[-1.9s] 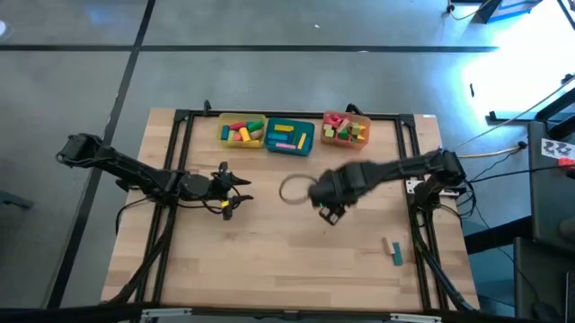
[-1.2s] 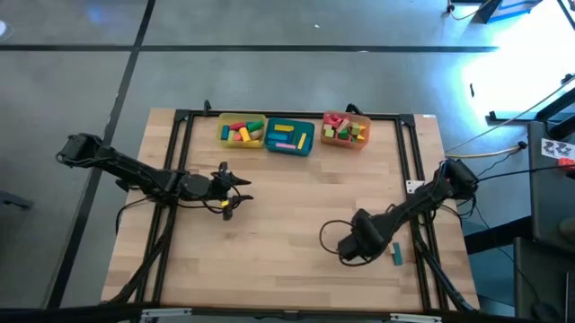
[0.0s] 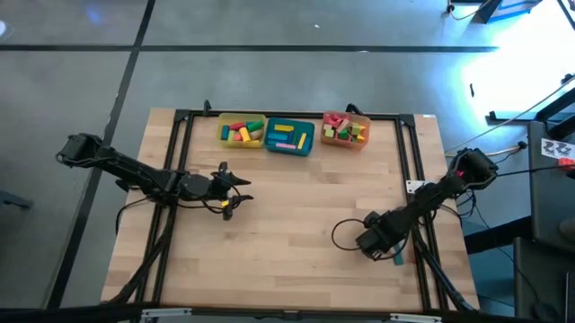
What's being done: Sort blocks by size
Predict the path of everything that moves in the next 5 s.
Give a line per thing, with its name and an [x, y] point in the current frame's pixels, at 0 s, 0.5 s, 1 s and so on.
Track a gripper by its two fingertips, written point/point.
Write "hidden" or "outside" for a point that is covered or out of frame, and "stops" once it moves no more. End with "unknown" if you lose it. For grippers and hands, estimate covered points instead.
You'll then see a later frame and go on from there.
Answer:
plain wooden block: hidden hidden [297, 155] [297, 145] stops
robot's left gripper: [251, 184]/[253, 195] [251, 184]/[253, 195] [251, 184]/[253, 195] [251, 184]/[253, 195] [250, 185]/[252, 196] [243, 178]/[245, 189] [234, 173]/[236, 184] [226, 168]/[228, 180] stops
robot's right gripper: [385, 245]/[391, 239] [373, 242]/[376, 240] [309, 188]/[312, 186] [295, 139]/[298, 137] [296, 130]/[300, 128] [307, 134]/[309, 131] [334, 185]/[337, 182] [333, 206]/[336, 204] [343, 222]/[347, 220] [350, 230]/[357, 226] [377, 249]/[388, 244]

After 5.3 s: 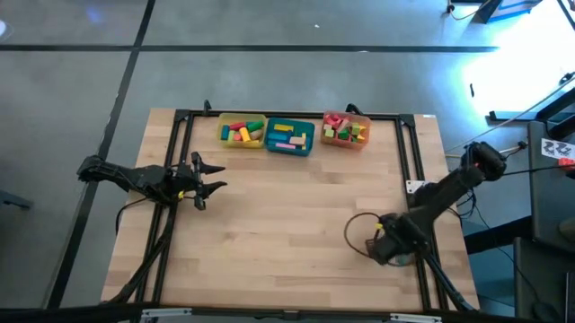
robot's right gripper: [386, 253]/[399, 250] [396, 257]/[409, 256] [397, 258]/[411, 256] [396, 257]/[409, 255] [396, 257]/[406, 256] [387, 262]/[394, 261] [389, 263]/[397, 261] [388, 268]/[396, 267] [390, 269]/[398, 268] [393, 271]/[401, 270] [393, 271]/[402, 271]

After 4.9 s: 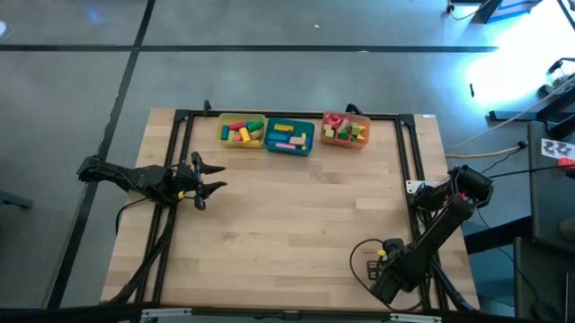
robot's right gripper: [393, 272]/[401, 272] [380, 272]/[388, 271] [388, 275]/[397, 277] [393, 270]/[402, 272] [393, 269]/[401, 271] [381, 266]/[389, 268] [375, 267]/[383, 269] [370, 264]/[378, 262] [366, 261]/[374, 259] stops

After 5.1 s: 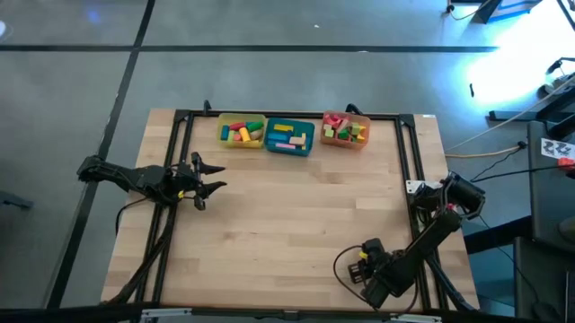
teal block: hidden hidden hidden [287, 134] [275, 134] stops
robot's right gripper: [363, 265]/[373, 262] [353, 250]/[356, 249] [296, 199]/[298, 197] [290, 134]/[293, 131] [292, 126]/[298, 119] [341, 131]/[345, 122] [378, 156]/[379, 145] [370, 166]/[371, 157] [361, 170]/[362, 161] [361, 170]/[362, 161] [361, 182]/[360, 172]

